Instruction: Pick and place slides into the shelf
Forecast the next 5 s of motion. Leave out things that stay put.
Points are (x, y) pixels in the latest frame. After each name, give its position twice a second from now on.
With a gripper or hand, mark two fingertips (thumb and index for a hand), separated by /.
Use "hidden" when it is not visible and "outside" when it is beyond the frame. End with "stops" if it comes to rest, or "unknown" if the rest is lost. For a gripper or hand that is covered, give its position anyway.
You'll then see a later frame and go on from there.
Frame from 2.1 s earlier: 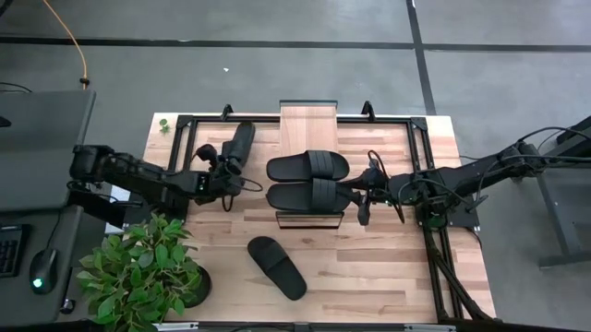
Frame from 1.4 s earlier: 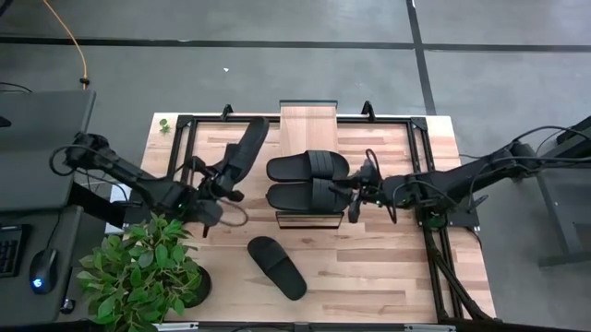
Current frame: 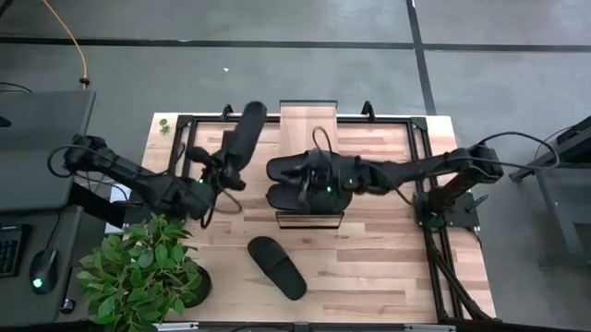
black slide sandal: (244, 137) (257, 121) (275, 116) (277, 116) (279, 117) (280, 113) (280, 111) (280, 108) (282, 105) (288, 102) (309, 112)
robot's left gripper: (231, 144)/(232, 145) (242, 128)/(243, 129) (267, 125)/(267, 126) (267, 122)/(267, 123) (268, 123)/(269, 123) (272, 124)/(273, 125) (273, 124)/(274, 125) (273, 124)/(274, 126) (260, 116)/(272, 129) (257, 122)/(267, 135) (270, 137)/(276, 153)
robot's right gripper: (278, 178)/(281, 172) (276, 157)/(278, 153) (277, 149)/(279, 144) (277, 152)/(280, 147) (279, 145)/(284, 140) (279, 137)/(285, 133) (280, 136)/(284, 132) (282, 134)/(284, 132) (283, 132)/(286, 130) (293, 129)/(295, 127) (321, 138)/(322, 135)

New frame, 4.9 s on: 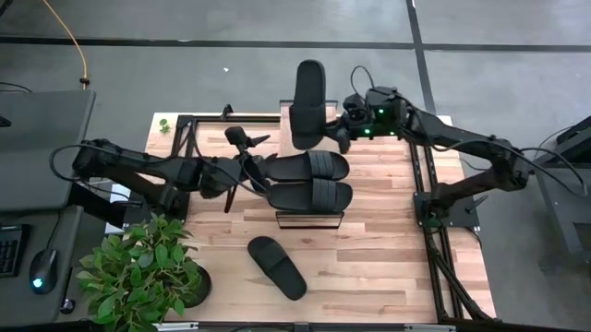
black slide sandal: (308, 105) (311, 137) (305, 158) (303, 191) (302, 231) (301, 272) (302, 287) (303, 294) (302, 296) (300, 294) (297, 293)
green plant in black pot: (143, 273) (143, 273) (143, 273) (142, 274) (141, 276) (140, 277) (137, 280) (134, 283) (133, 285) stops
robot's left gripper: (269, 136)/(276, 151) (263, 136)/(268, 150) (263, 129)/(265, 139) (271, 142)/(271, 150) (272, 187)/(272, 194) (270, 209)/(269, 214) (267, 246)/(266, 249) (271, 249)/(271, 251) (271, 250)/(271, 252) (269, 267)/(268, 269) (271, 273)/(271, 274)
robot's right gripper: (317, 131)/(319, 129) (326, 157)/(327, 155) (324, 177)/(324, 175) (331, 206)/(330, 204) (344, 239)/(341, 235) (332, 274)/(330, 271) (335, 288)/(331, 285) (336, 294)/(332, 291) (332, 296)/(328, 292) (332, 295)/(328, 292) (325, 283)/(321, 280)

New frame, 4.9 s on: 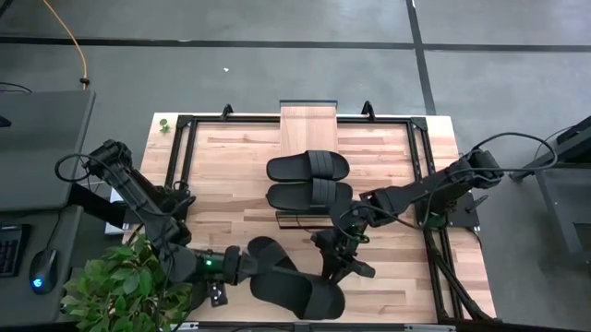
black slide sandal: (297, 293) (294, 290) (293, 289) (291, 285) (292, 283) (289, 277) (286, 269) (287, 256) (293, 236) (299, 215) (305, 199)
green plant in black pot: (130, 287) (127, 290) (125, 290) (122, 290) (118, 290) (117, 291) (116, 291) (119, 290) (126, 286) (133, 282) (139, 277)
robot's left gripper: (272, 273)/(271, 274) (262, 283)/(262, 284) (262, 283)/(261, 281) (258, 283)/(257, 281) (257, 292)/(256, 289) (259, 286)/(259, 284) (260, 281)/(259, 279) (259, 275)/(259, 274) (259, 270)/(259, 270) (266, 242)/(266, 243) (278, 214)/(278, 215)
robot's right gripper: (326, 285)/(322, 282) (320, 277)/(317, 274) (319, 275)/(316, 272) (318, 273)/(315, 270) (313, 264)/(310, 261) (305, 254)/(302, 251) (296, 244)/(294, 240) (292, 241)/(291, 236) (289, 233)/(286, 225) (299, 201)/(297, 186) (319, 179)/(320, 164)

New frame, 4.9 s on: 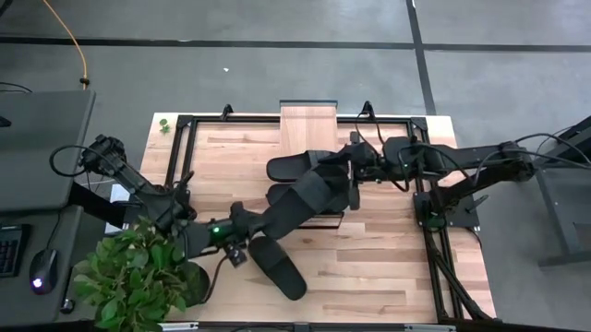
black slide sandal: (305, 200) (307, 196) (298, 183) (298, 160) (302, 144) (296, 119) (303, 122) (306, 120) (307, 112) (309, 107) (309, 106)
hand on the left: outside outside outside outside outside outside (220, 324)/(217, 307) (224, 312)/(224, 297) (225, 299)/(228, 284) (227, 293)/(228, 280) (229, 292)/(229, 281)
robot's left gripper: (276, 216)/(276, 218) (278, 213)/(278, 214) (274, 205)/(274, 206) (274, 181)/(274, 183) (274, 154)/(274, 157) (272, 133)/(272, 136) (281, 127)/(280, 130) (282, 122)/(282, 125) (286, 116)/(286, 119) (288, 109)/(287, 113) (290, 110)/(289, 115)
robot's right gripper: (317, 181)/(318, 166) (319, 177)/(322, 161) (323, 156)/(329, 138) (322, 158)/(328, 141) (322, 160)/(328, 143) (333, 160)/(335, 141) (333, 172)/(332, 152) (325, 170)/(328, 152) (315, 142)/(322, 128) (314, 136)/(321, 124) (312, 130)/(320, 118)

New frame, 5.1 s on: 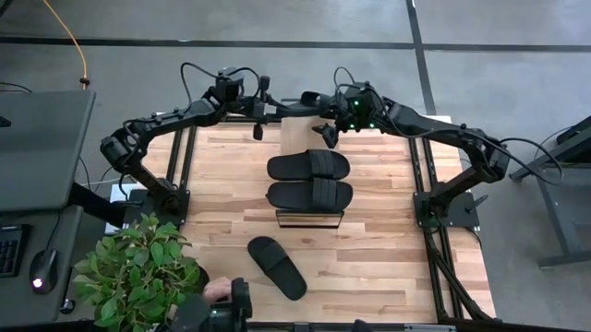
black slide sandal: (309, 106) (308, 110) (306, 114) (305, 119) (303, 119) (307, 113) stops
hand on the left: (229, 292)/(229, 281) (228, 295)/(228, 285) (223, 300)/(224, 290) (216, 303)/(214, 291) (209, 301)/(207, 287) stops
robot's left gripper: (289, 111)/(289, 116) (288, 113)/(286, 121) (285, 116)/(282, 128) (276, 113)/(275, 128) (266, 111)/(268, 125) (265, 112)/(267, 125) (266, 113)/(268, 126) stops
robot's right gripper: (312, 128)/(319, 117) (312, 123)/(319, 112) (314, 125)/(320, 115) (313, 128)/(320, 118) (308, 128)/(314, 118) (314, 119)/(323, 109) (309, 124)/(316, 113) (307, 126)/(314, 115) (315, 116)/(325, 105) (320, 109)/(332, 99) (310, 120)/(318, 107)

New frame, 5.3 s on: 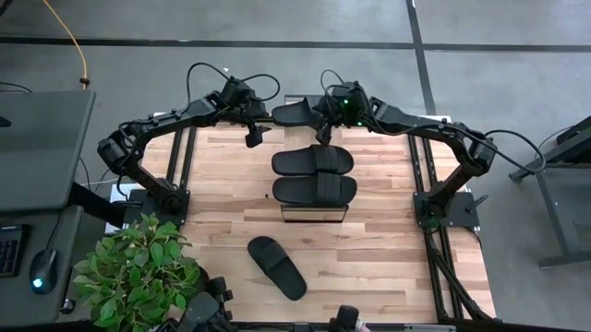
hand on the right: (351, 330)/(363, 326) (348, 330)/(359, 324) (345, 329)/(357, 320) (345, 328)/(359, 315) (342, 329)/(356, 318) (329, 330)/(340, 327) (327, 330)/(338, 326) (327, 330)/(339, 321) (324, 330)/(335, 323) stops
robot's right gripper: (306, 124)/(312, 110) (307, 126)/(311, 112) (303, 122)/(308, 108) (307, 112)/(315, 99) (312, 106)/(321, 92) (296, 135)/(298, 119) (297, 135)/(300, 119) (297, 129)/(300, 113) (294, 133)/(297, 117) stops

